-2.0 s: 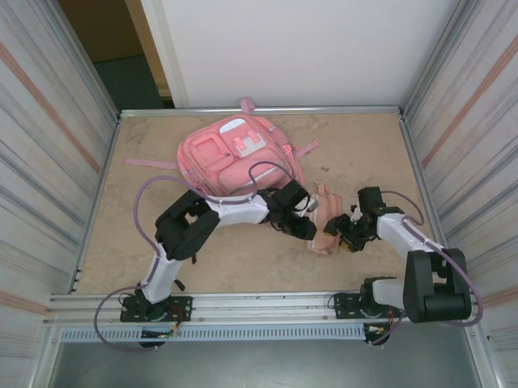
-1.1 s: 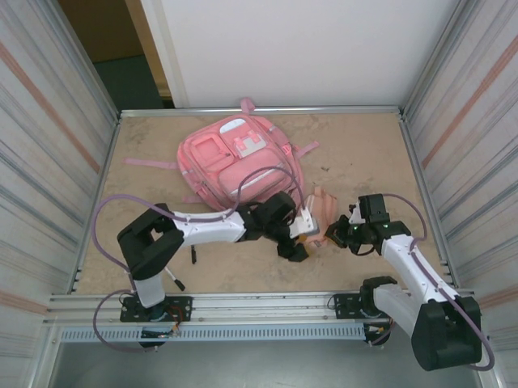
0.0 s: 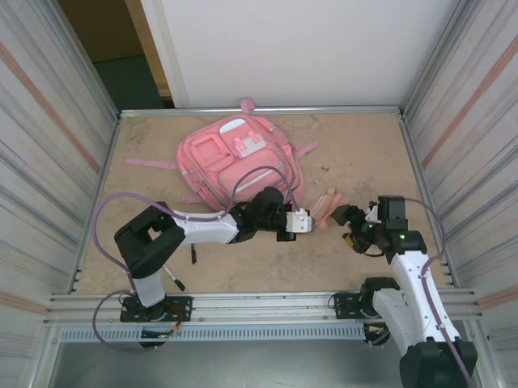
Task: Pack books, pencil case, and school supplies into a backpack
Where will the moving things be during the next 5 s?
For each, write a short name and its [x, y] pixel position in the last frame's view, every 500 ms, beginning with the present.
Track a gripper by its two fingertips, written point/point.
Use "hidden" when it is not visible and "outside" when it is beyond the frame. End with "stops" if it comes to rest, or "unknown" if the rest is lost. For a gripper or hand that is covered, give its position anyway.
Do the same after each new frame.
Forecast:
pink backpack: [241, 168] [241, 168] [241, 168] [242, 168] [243, 168] [246, 170] [253, 174] [258, 176] stops
peach pencil case: [325, 209] [327, 212] [330, 212] [333, 208] [336, 205] [321, 197] [290, 187] [267, 179] hidden hidden hidden
robot's left gripper: [314, 227]/[314, 227] [318, 228]/[318, 228] [304, 209]/[303, 233] [264, 177]/[272, 199] [263, 184]/[263, 185] [261, 152]/[262, 152] [261, 144]/[262, 144] [266, 148]/[266, 148] [267, 147]/[267, 147] [271, 151]/[271, 151] [269, 146]/[269, 146]
robot's right gripper: [333, 214]/[344, 232] [332, 213]/[332, 213] [336, 207]/[336, 208] [343, 200]/[343, 200] [343, 202]/[343, 202] [324, 192]/[324, 192] [291, 174]/[291, 174] [266, 167]/[266, 167] [270, 179]/[270, 179] [259, 185]/[259, 185] [250, 165]/[254, 174]

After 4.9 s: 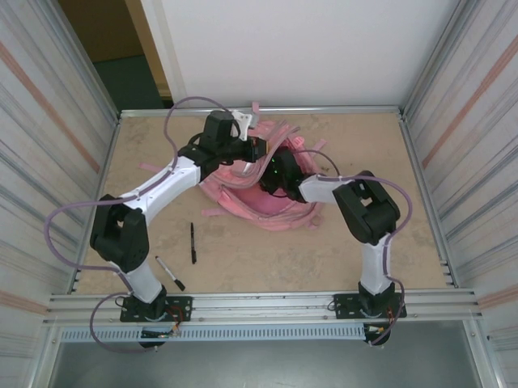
pink backpack: [261, 175] [259, 173] [257, 171] [257, 171] [258, 169] [259, 167] [258, 164] [259, 164] [261, 164] [269, 172] [272, 179]
robot's left gripper: [269, 146]/[269, 146] [278, 162]/[280, 163] [235, 164]/[251, 164] [208, 179]/[222, 174] [218, 184]/[228, 180] [223, 205]/[235, 200] [221, 192]/[234, 187] [219, 185]/[232, 179] [220, 175]/[221, 175] [232, 187]/[232, 187] [235, 193]/[236, 193]
robot's right gripper: [251, 166]/[255, 174] [285, 179]/[294, 190] [315, 194]/[329, 204] [289, 214]/[304, 220] [285, 214]/[299, 220] [286, 207]/[300, 211] [291, 197]/[308, 199] [268, 210]/[285, 209] [253, 211]/[270, 211] [233, 202]/[248, 207] [238, 199]/[246, 205]

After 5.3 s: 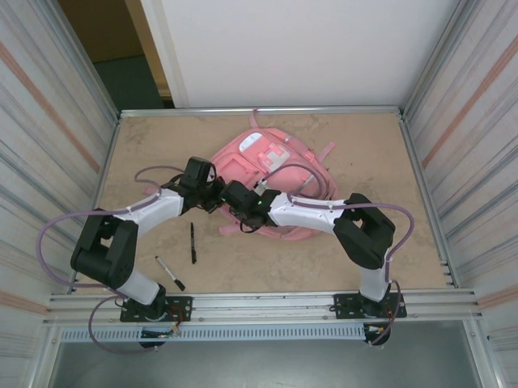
robot's right gripper: [237, 205]/[242, 209] [248, 207]/[250, 210] [241, 212]/[252, 217] [241, 213]/[247, 215] [246, 215]/[248, 215] [264, 229]/[267, 229] [245, 223]/[258, 229] [252, 219]/[255, 221] [254, 222]/[255, 222] [269, 233]/[272, 233] [261, 236]/[275, 238]

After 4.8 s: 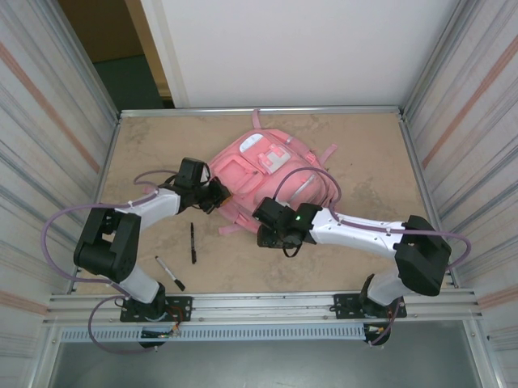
pink backpack: [274, 185] [274, 185] [273, 183] [278, 182] [283, 181] [281, 180] [279, 179] [280, 179] [279, 181] [276, 181] [272, 182]
robot's left gripper: [232, 196]/[232, 196] [232, 196]/[232, 196] [231, 194]/[231, 194] [232, 175]/[235, 172] [229, 196]/[238, 189] [252, 215]/[264, 207] [258, 210]/[258, 209] [240, 197]/[240, 196] [223, 192]/[233, 183] [234, 214]/[247, 203] [227, 201]/[228, 201]
robot's right gripper: [262, 236]/[275, 237] [266, 239]/[276, 239] [283, 233]/[283, 233] [305, 224]/[305, 224] [289, 223]/[289, 223] [275, 225]/[275, 225] [283, 226]/[284, 226] [317, 220]/[317, 220] [294, 230]/[294, 230] [262, 233]/[262, 233] [281, 224]/[281, 224]

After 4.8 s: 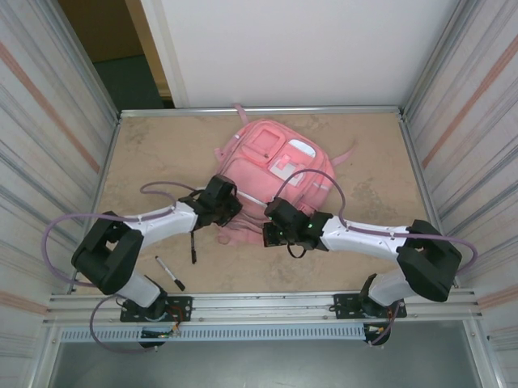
pink backpack: [274, 181] [268, 183] [261, 185] [261, 185] [261, 185] [261, 185] [261, 185] [266, 183] stops
robot's left gripper: [237, 207]/[239, 206] [221, 200]/[222, 200] [219, 203]/[220, 201] [206, 190]/[216, 184] [186, 203]/[200, 198] [212, 199]/[225, 194] [219, 194]/[225, 189] [228, 188]/[228, 188] [226, 191]/[234, 185] [225, 194]/[231, 190] [229, 188]/[229, 188]
robot's right gripper: [265, 231]/[265, 231] [287, 218]/[287, 218] [300, 208]/[303, 209] [318, 208]/[334, 211] [333, 216]/[359, 227] [284, 217]/[311, 215] [274, 215]/[301, 210] [268, 223]/[289, 208] [269, 220]/[284, 202] [267, 218]/[278, 199] [269, 216]/[274, 208]

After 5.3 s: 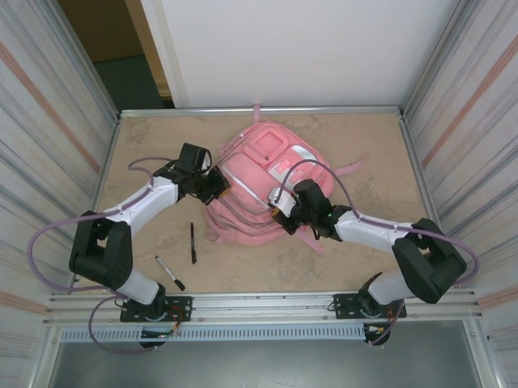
pink backpack: [267, 183] [271, 186] [273, 187] [274, 187] [277, 189] [280, 193] [283, 193] [285, 192] stops
robot's left gripper: [231, 188]/[231, 188] [236, 192]/[236, 192] [238, 193]/[238, 193] [241, 193]/[241, 193] [241, 193]/[241, 193] [243, 195]/[243, 195] [244, 196]/[244, 196] [246, 198]/[248, 196] [245, 208]/[254, 206] [256, 221]/[263, 229] [262, 216]/[267, 227]
robot's right gripper: [273, 210]/[273, 210] [260, 227]/[260, 227] [273, 218]/[284, 211] [277, 217]/[285, 212] [274, 221]/[276, 220] [262, 232]/[272, 229] [265, 231]/[269, 230] [253, 231]/[266, 229] [284, 216]/[299, 223] [285, 210]/[292, 216] [288, 206]/[288, 206]

